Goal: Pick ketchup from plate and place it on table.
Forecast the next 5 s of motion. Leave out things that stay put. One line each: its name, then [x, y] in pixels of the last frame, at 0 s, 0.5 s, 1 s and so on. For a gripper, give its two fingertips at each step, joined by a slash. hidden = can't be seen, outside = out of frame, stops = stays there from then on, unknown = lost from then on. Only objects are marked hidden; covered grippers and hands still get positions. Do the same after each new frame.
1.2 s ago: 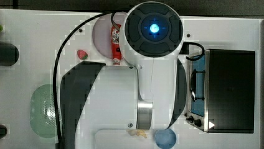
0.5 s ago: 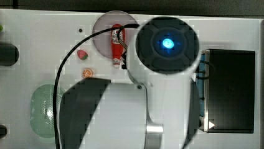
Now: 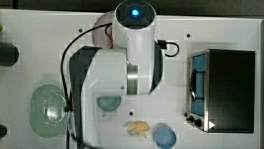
red ketchup bottle: [117, 44] hidden hidden hidden hidden hidden hidden hidden hidden [149, 80] hidden
gripper: [139, 76]/[120, 61] [129, 63]/[110, 56] [126, 53]/[108, 49] [128, 51]/[111, 49] [127, 43]/[110, 42] [124, 39]/[112, 38] [125, 40]/[113, 39] [126, 38]/[113, 35] [149, 47]/[133, 42] [150, 80]/[137, 76] [144, 97]/[133, 93]

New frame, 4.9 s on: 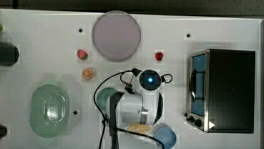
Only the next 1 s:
gripper: [145, 96]/[133, 91] [147, 95]/[132, 90] [148, 86]/[131, 78]

